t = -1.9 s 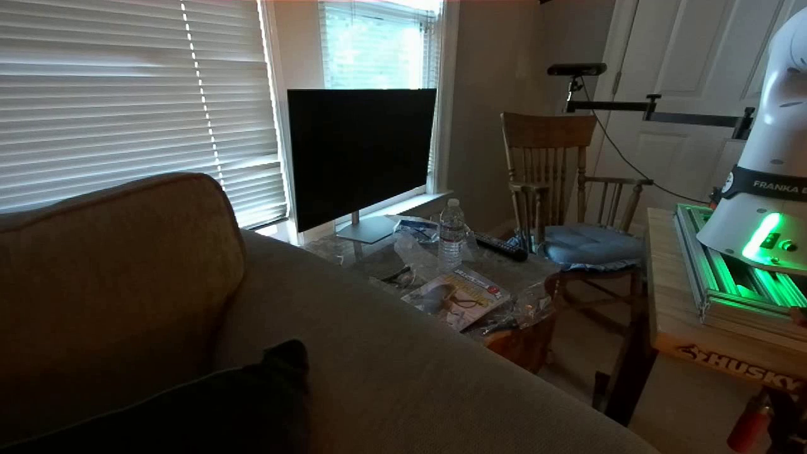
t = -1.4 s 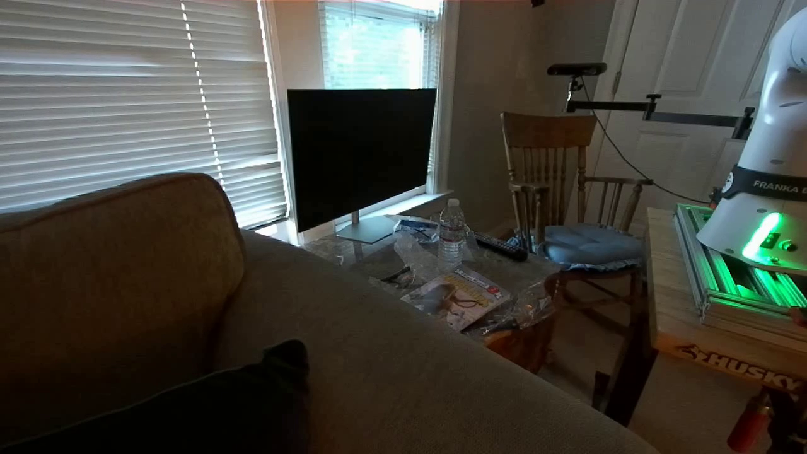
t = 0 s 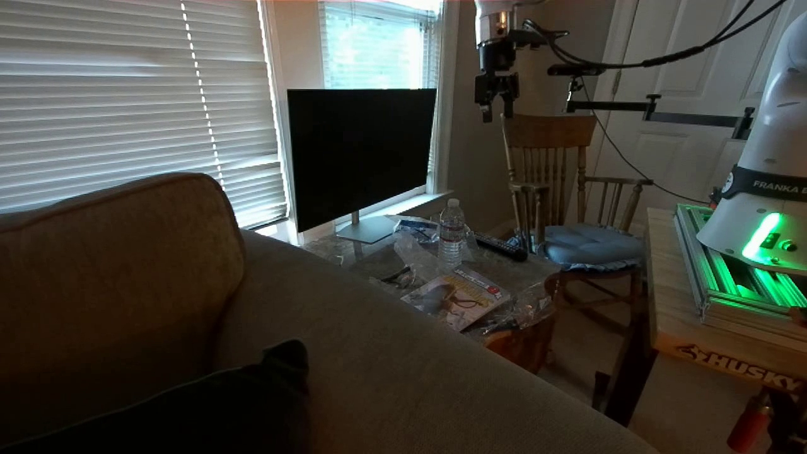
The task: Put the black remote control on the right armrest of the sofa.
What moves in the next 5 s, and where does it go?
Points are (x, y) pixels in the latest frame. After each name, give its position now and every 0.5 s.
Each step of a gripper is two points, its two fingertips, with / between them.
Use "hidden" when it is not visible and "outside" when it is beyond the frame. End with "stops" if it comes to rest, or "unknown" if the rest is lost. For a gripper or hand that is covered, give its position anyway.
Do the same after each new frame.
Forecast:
gripper: (508, 117)/(488, 122) (500, 158)/(478, 163) (489, 190)/(465, 194) (488, 192)/(464, 196) (485, 196)/(464, 200) (503, 212)/(485, 221) (504, 225)/(488, 234) (501, 231)/(486, 239) (500, 235)/(484, 243) (498, 239)/(482, 247) (494, 243)/(483, 248)

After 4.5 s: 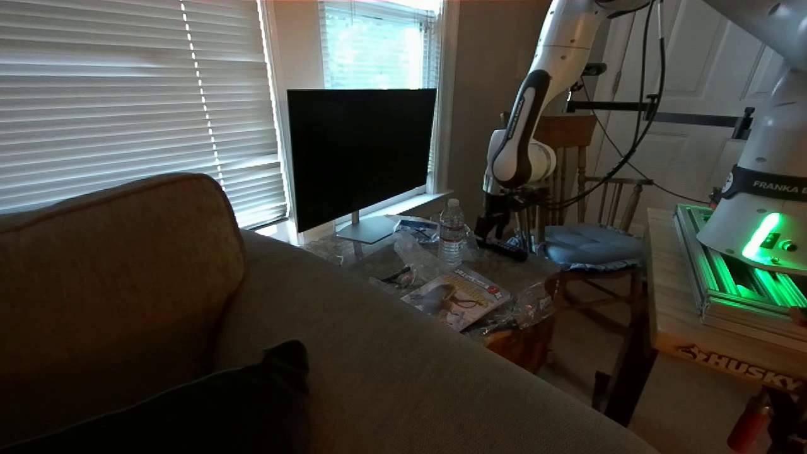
black remote control: (501, 248) (507, 243) (513, 237) (520, 229) (530, 208) (537, 182) (536, 172) (535, 162) (533, 163) (528, 179) (523, 196)
gripper: (498, 239)/(482, 247) (493, 243)/(483, 248) (496, 242)/(488, 246) (517, 228)/(508, 234) (524, 210)/(516, 214) (532, 182)/(525, 185) (526, 164)/(519, 166) (523, 163)/(513, 163) (514, 160)/(498, 156) (510, 162)/(495, 158) (506, 189)/(491, 187)

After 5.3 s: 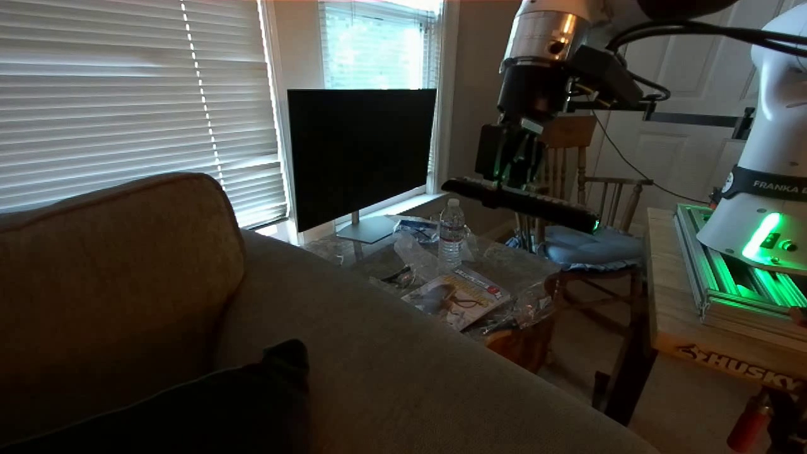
black remote control: (521, 204) (499, 228) (472, 263) (446, 310) (437, 337) (435, 347) (436, 352) (436, 357) stops
gripper: (506, 207)/(489, 206) (492, 228)/(473, 230) (452, 257)/(430, 261) (430, 304)/(408, 315) (421, 324)/(399, 339) (421, 333)/(399, 349) (421, 333)/(400, 349) (424, 344)/(403, 361) (426, 339)/(397, 363) (436, 325)/(397, 360) (441, 284)/(400, 314)

